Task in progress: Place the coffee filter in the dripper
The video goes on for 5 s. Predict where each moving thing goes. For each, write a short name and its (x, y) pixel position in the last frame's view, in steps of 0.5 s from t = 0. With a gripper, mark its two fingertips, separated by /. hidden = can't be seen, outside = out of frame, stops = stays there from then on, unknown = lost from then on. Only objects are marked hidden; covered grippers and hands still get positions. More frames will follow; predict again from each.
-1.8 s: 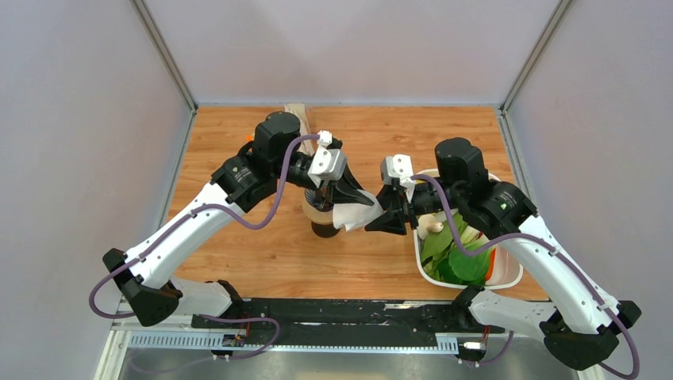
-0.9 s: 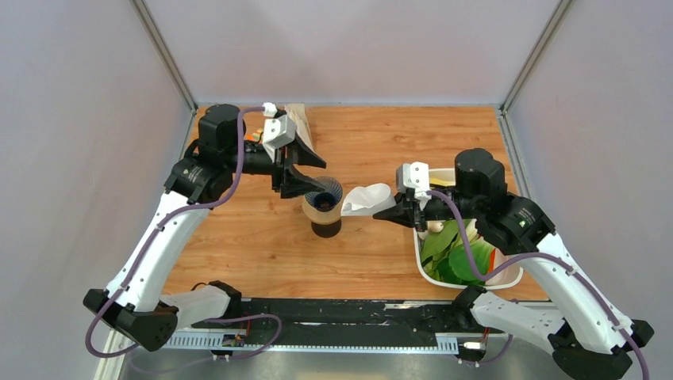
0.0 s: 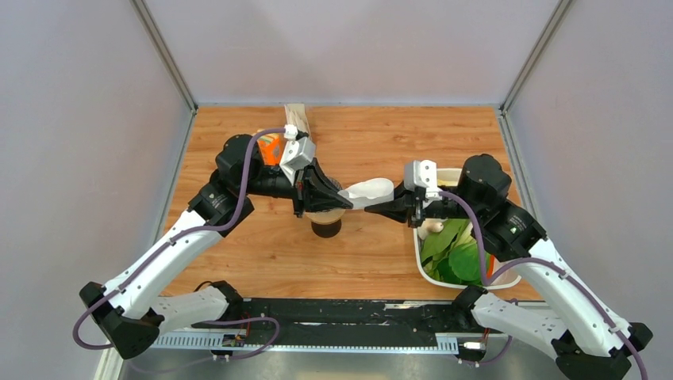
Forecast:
white paper coffee filter: (367, 193) (368, 211) (358, 220) (353, 218) (354, 210) (357, 194) (359, 188) (333, 182) (325, 184) stops
robot's left gripper: (353, 203)/(353, 203) (319, 181)/(317, 208) (348, 187)/(345, 210) (354, 202)/(353, 212) (352, 211)/(352, 211) (353, 186)/(353, 186) (352, 185)/(352, 185) (323, 166)/(323, 166) (313, 179)/(313, 179) (301, 169)/(316, 177) (306, 177)/(310, 179)
robot's right gripper: (364, 207)/(364, 207) (373, 225)/(373, 225) (360, 233)/(360, 233) (358, 231)/(358, 231) (364, 242)/(363, 203) (366, 217)/(374, 178) (369, 204)/(375, 178) (372, 220)/(382, 180) (368, 200)/(380, 166) (358, 185)/(368, 164) (341, 181)/(345, 170)

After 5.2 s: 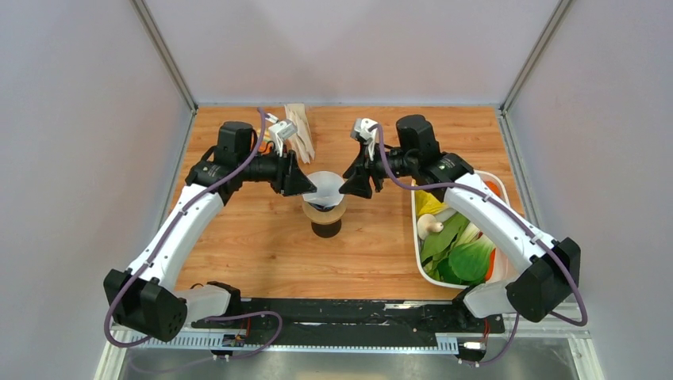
white paper coffee filter: (325, 189) (325, 189) (326, 190) (326, 188) (330, 175) (330, 181) (329, 195) (328, 191) (327, 184) stops
robot's left gripper: (310, 183)/(316, 188) (313, 179)/(316, 195) (321, 191)/(321, 199) (320, 196)/(320, 196) (325, 174)/(325, 174) (327, 180)/(327, 180) (329, 184)/(329, 184) stops
robot's right gripper: (339, 189)/(343, 176) (351, 191)/(354, 172) (357, 191)/(360, 168) (359, 205)/(359, 171) (343, 200)/(341, 162) (340, 195)/(338, 171) (341, 196)/(339, 184) (339, 199)/(337, 191) (338, 206)/(334, 183) (332, 201)/(331, 192) (331, 196)/(331, 196)

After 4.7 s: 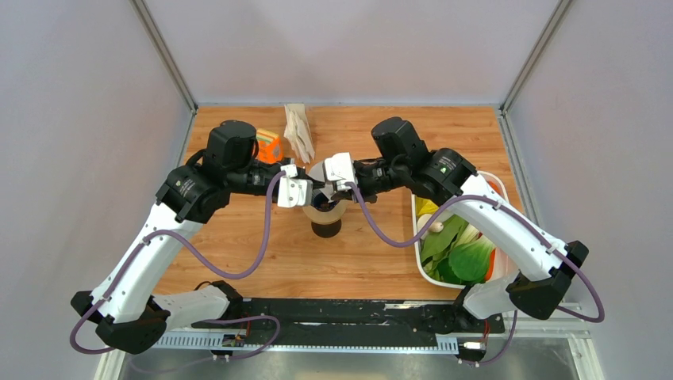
robot's left gripper: (325, 185)/(325, 185) (326, 189)/(326, 189) (324, 190)/(324, 190) (322, 184)/(322, 184) (318, 205)/(318, 209) (307, 180)/(310, 191) (314, 185)/(314, 185) (315, 194)/(315, 194) (315, 194)/(315, 195) (314, 184)/(316, 187) (307, 161)/(316, 173)
robot's right gripper: (331, 197)/(331, 195) (331, 196)/(331, 196) (336, 207)/(332, 177) (342, 206)/(338, 167) (346, 201)/(346, 161) (350, 179)/(353, 162) (338, 182)/(340, 176) (333, 193)/(335, 188) (333, 197)/(335, 192) (330, 194)/(332, 187) (332, 184)/(337, 160)

